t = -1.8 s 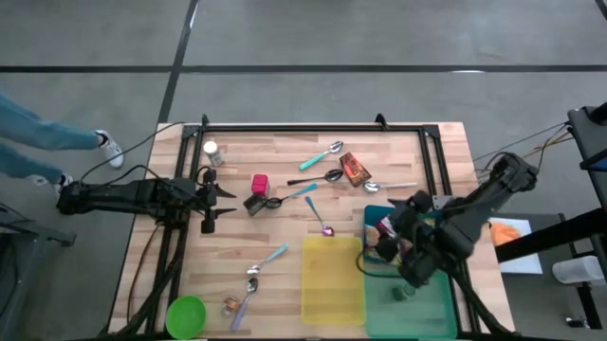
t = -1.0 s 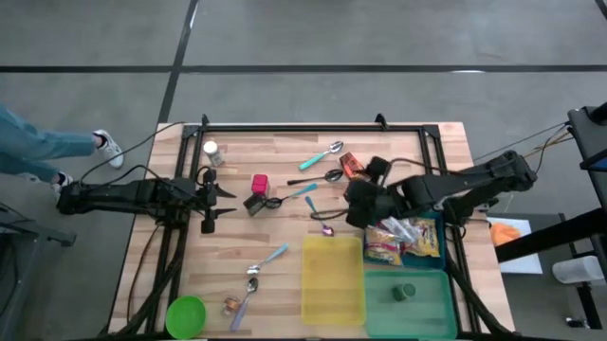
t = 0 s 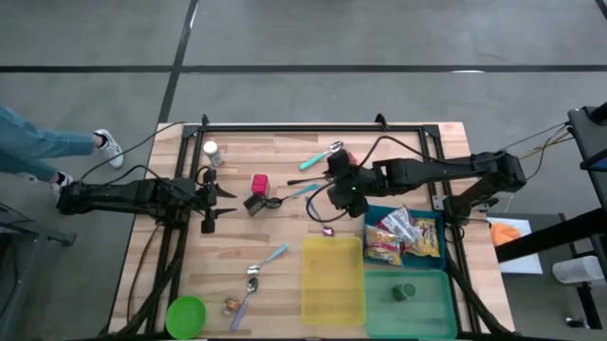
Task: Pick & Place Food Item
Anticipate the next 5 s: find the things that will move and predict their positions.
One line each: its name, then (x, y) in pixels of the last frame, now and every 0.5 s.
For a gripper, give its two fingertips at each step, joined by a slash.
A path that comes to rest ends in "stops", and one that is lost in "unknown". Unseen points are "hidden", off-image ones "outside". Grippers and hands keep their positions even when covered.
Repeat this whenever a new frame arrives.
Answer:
robot's left gripper: (237, 198)/(237, 209) (237, 198)/(237, 209) (237, 198)/(237, 209) (237, 198)/(237, 209) (237, 198)/(237, 209) (237, 198)/(237, 209) (237, 198)/(237, 209) (237, 197)/(237, 209) (245, 191)/(246, 201) (244, 190)/(247, 196) (242, 196)/(251, 204)
robot's right gripper: (332, 194)/(324, 174) (317, 189)/(305, 171) (313, 175)/(308, 153) (321, 161)/(322, 138) (334, 164)/(337, 141) stops

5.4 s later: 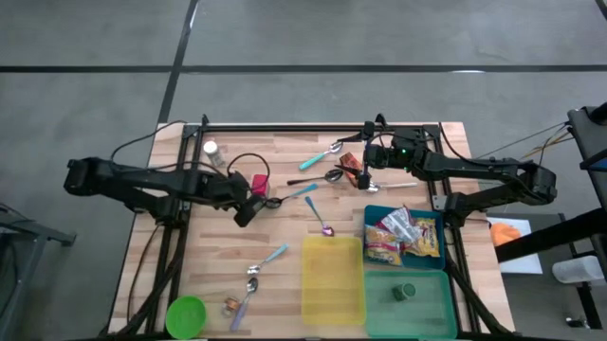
robot's left gripper: (240, 194)/(253, 210) (244, 195)/(256, 212) (248, 200)/(258, 214) (253, 204)/(257, 209) (255, 206)/(259, 211) (264, 205)/(269, 210) (276, 210)/(280, 215) (292, 213)/(296, 219) (298, 220)/(302, 225) (299, 226)/(303, 231) (298, 224)/(307, 235)

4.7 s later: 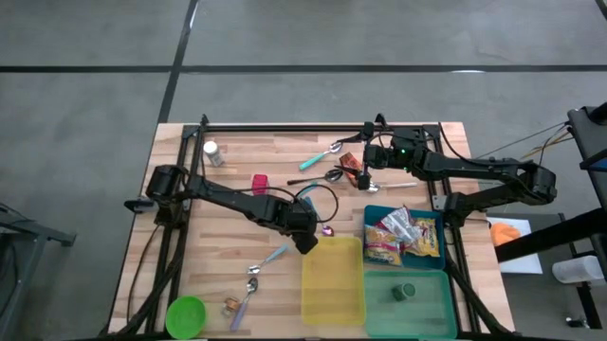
robot's left gripper: (299, 225)/(304, 232) (297, 222)/(308, 235) (295, 211)/(308, 226) (290, 201)/(302, 220) (281, 198)/(282, 221) (275, 195)/(276, 218) stops
robot's right gripper: (335, 165)/(337, 142) (335, 165)/(337, 142) (335, 165)/(337, 142) (335, 165)/(337, 142) (335, 165)/(337, 142) (335, 165)/(337, 142) (335, 165)/(337, 142) (335, 165)/(337, 142) (335, 165)/(337, 142) (334, 165)/(337, 142) (336, 186)/(332, 163)

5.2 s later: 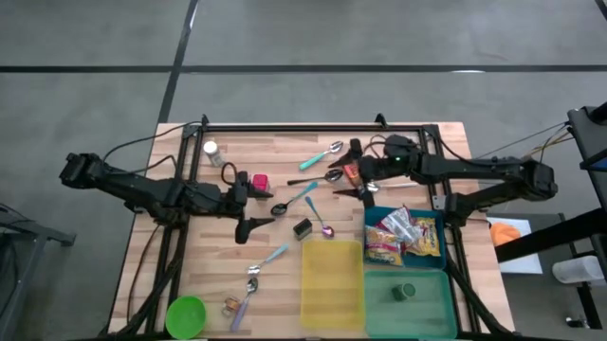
black spice shaker: (303, 229) (303, 229) (303, 229) (303, 229) (302, 229) (302, 228) (302, 227) (302, 225) (305, 222) (324, 226) (357, 248)
robot's right gripper: (333, 192)/(328, 169) (321, 217)/(311, 196) (311, 234)/(299, 216) (308, 235)/(298, 217) (307, 236)/(297, 218) (304, 231)/(298, 220) (303, 229)/(300, 223) (304, 229)/(300, 223) (306, 224)/(303, 218) (328, 228)/(325, 220) (361, 252)/(359, 244)

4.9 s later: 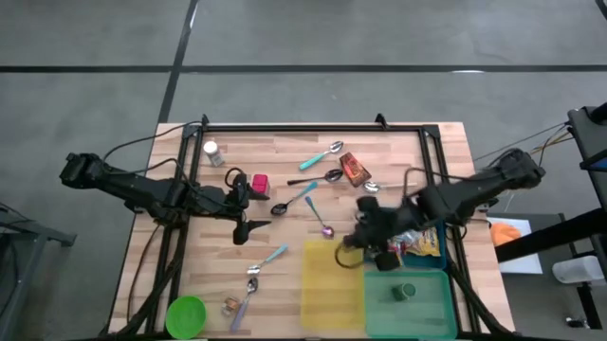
black spice shaker: (351, 242) (378, 266) (384, 273) (384, 279) stops
robot's right gripper: (356, 247)/(353, 239) (378, 273)/(378, 265) (384, 276)/(385, 268) (382, 282)/(383, 275) (380, 286)/(382, 276) (381, 287)/(383, 277) (382, 284)/(385, 274) (382, 285)/(385, 275) (380, 290)/(386, 271) (383, 292)/(389, 269) (371, 263)/(377, 238)

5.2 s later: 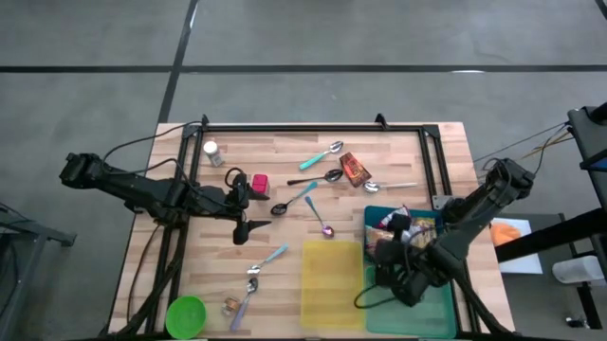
robot's left gripper: (270, 199)/(271, 222) (270, 199)/(271, 222) (270, 199)/(271, 222) (270, 199)/(271, 222) (270, 199)/(271, 222) (270, 199)/(271, 222) (270, 199)/(271, 222) (269, 190)/(274, 211) (256, 182)/(270, 191) (249, 191)/(268, 194) (245, 183)/(265, 184)
robot's right gripper: (366, 250)/(372, 227) (352, 230)/(355, 205) (347, 190)/(352, 168) (347, 187)/(349, 165) (349, 175)/(352, 154) stops

